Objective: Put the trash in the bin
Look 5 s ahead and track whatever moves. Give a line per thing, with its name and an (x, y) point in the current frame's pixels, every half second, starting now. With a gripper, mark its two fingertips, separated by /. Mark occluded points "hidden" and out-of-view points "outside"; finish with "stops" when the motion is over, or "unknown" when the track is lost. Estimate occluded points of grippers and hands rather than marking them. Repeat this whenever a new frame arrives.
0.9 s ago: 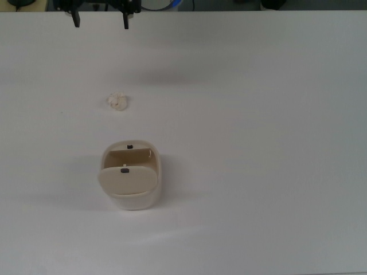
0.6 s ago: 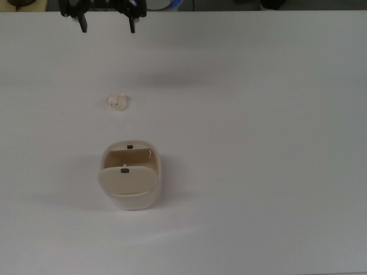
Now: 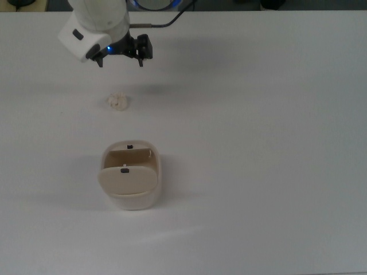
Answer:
crumpled white paper ball: (118, 101) (118, 101) (122, 101) (112, 108) (102, 128) hidden hidden hidden hidden hidden hidden
black two-finger gripper: (101, 66)/(141, 66) (105, 94)/(138, 93) (112, 100)/(132, 100) (103, 108)/(122, 108) (92, 129)/(115, 130) (114, 163)/(148, 162) (100, 128)/(142, 129) (82, 63)/(130, 65) (76, 29)/(125, 31) stops

